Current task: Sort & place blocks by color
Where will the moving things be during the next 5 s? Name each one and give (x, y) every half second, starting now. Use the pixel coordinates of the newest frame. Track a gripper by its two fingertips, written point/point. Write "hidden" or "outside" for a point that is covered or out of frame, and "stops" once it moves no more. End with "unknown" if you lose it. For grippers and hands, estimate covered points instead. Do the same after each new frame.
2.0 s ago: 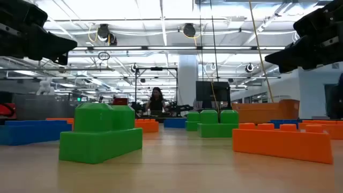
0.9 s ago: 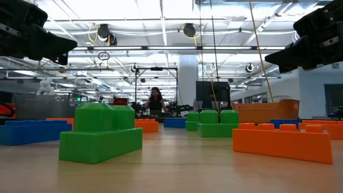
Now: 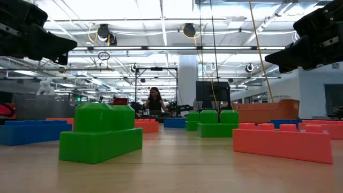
robot's left gripper: (75, 45)/(75, 45) (75, 45)/(75, 44) (75, 45)/(75, 45) (75, 45)/(75, 45) (75, 45)/(75, 44) (75, 45)/(75, 44) (75, 23)/(75, 22) (86, 31)/(84, 29) (102, 45)/(103, 41) (111, 75)/(110, 75) (108, 101)/(103, 105)
robot's right gripper: (270, 65)/(270, 65) (270, 65)/(270, 65) (270, 65)/(270, 65) (270, 65)/(270, 65) (270, 65)/(270, 65) (268, 59)/(268, 59) (267, 51)/(267, 51) (265, 21)/(265, 21) (256, 17)/(255, 21) (221, 30)/(224, 34) (214, 54)/(215, 57)

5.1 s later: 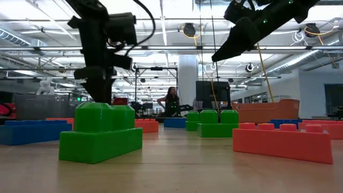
green two-stud block: hidden hidden (107, 107) (100, 100) (89, 89) (81, 86) (76, 90) (73, 92) hidden hidden hidden
robot's left gripper: (109, 106)/(103, 110) (107, 125)/(99, 130) (108, 117)/(105, 120) (106, 95)/(107, 98) (93, 84)/(97, 87) (74, 91)/(80, 93) (70, 92)/(76, 94) (67, 99)/(73, 101) (75, 101)/(78, 102) (91, 87)/(92, 87) (115, 77)/(114, 75)
robot's right gripper: (215, 57)/(215, 59) (218, 62)/(217, 64) (215, 62)/(216, 64) (215, 62)/(217, 65) (216, 62)/(217, 65) stops

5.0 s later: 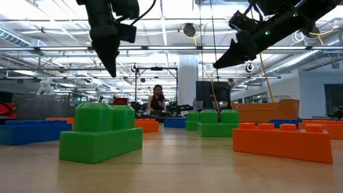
long orange block: (63, 124) (63, 124) (63, 124) (63, 124) (78, 118) (129, 82) (168, 34) (162, 34) (155, 36) (156, 40) (169, 50)
robot's left gripper: (115, 77)/(114, 75) (88, 95)/(82, 95) (72, 109)/(64, 110) (64, 127)/(53, 129) (76, 129)/(71, 130) (131, 89)/(130, 85) (172, 40)/(172, 31) (158, 44)/(157, 33) (156, 45)/(155, 33) (158, 43)/(156, 32) (157, 55)/(155, 32)
robot's right gripper: (216, 64)/(218, 65) (215, 64)/(218, 65) (215, 63)/(217, 65) (215, 63)/(217, 65) (215, 63)/(217, 65) (208, 34)/(205, 38) (201, 6)/(196, 9) (175, 19)/(171, 18) (169, 32)/(165, 29) (167, 31)/(165, 30) (175, 53)/(173, 50)

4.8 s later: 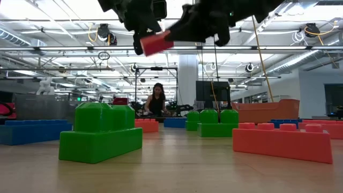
long orange block: (157, 43) (194, 64) (230, 84) (255, 90) hidden hidden hidden hidden hidden hidden hidden
long blue block: (176, 123) (176, 123) (176, 123) (176, 123) (176, 123) (176, 123) (176, 123) (176, 123) (173, 118) (169, 113) (134, 78)
robot's left gripper: (160, 48)/(158, 31) (143, 67)/(144, 53) (140, 66)/(141, 62) (151, 60)/(150, 57) (160, 56)/(160, 53) (169, 86)/(167, 89) (175, 106)/(171, 110) (176, 109)/(173, 112) (176, 121)/(174, 124) (164, 124)/(163, 126) (139, 80)/(139, 78)
robot's right gripper: (170, 41)/(168, 40) (196, 77)/(196, 74) (231, 78)/(233, 76) (253, 85)/(256, 82) (250, 90)/(258, 83) (223, 85)/(227, 85) (224, 92)/(228, 92) (221, 88)/(224, 89) (219, 87)/(222, 87) stops

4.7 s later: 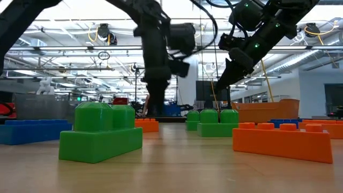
long blue block: (167, 110) (113, 57) (58, 3) hidden hidden hidden hidden hidden hidden hidden hidden
long blue block: (33, 132) (33, 132) (33, 132) (33, 132) (33, 132) (33, 132) (33, 132) (33, 132) (32, 132) (28, 132) (25, 131)
robot's left gripper: (159, 111)/(159, 112) (119, 54)/(120, 50) (44, 5)/outside outside outside outside outside (20, 75)/(26, 71) (43, 108)/(55, 104) (34, 142)/(40, 150) (11, 134)/(6, 137)
robot's right gripper: (218, 86)/(221, 86) (217, 84)/(219, 85) (209, 76)/(211, 77) (204, 69)/(207, 71) (197, 58)/(201, 62) (196, 56)/(200, 59) (196, 56)/(200, 59) (198, 60)/(202, 63) (202, 67)/(206, 70) stops

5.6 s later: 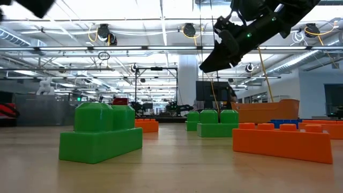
green two-stud block: (199, 122) (199, 122) (199, 122) (199, 122) (199, 122) (199, 122) (199, 122) (199, 122) (199, 120) (196, 109) (194, 83)
robot's left gripper: outside outside outside outside (82, 70)/(90, 61) (121, 96)/(131, 96) (143, 96)/(152, 95) (147, 95)/(156, 93) (167, 80)/(179, 73) (172, 77)/(182, 71) (179, 59)/(176, 73)
robot's right gripper: (203, 67)/(206, 70) (203, 67)/(206, 70) (200, 63)/(204, 66) (200, 62)/(204, 66) (204, 68)/(207, 72) (212, 79)/(215, 83) (215, 87)/(214, 89) (209, 109)/(208, 109) (205, 126)/(203, 123) (200, 111)/(199, 109) (198, 78)/(197, 79)

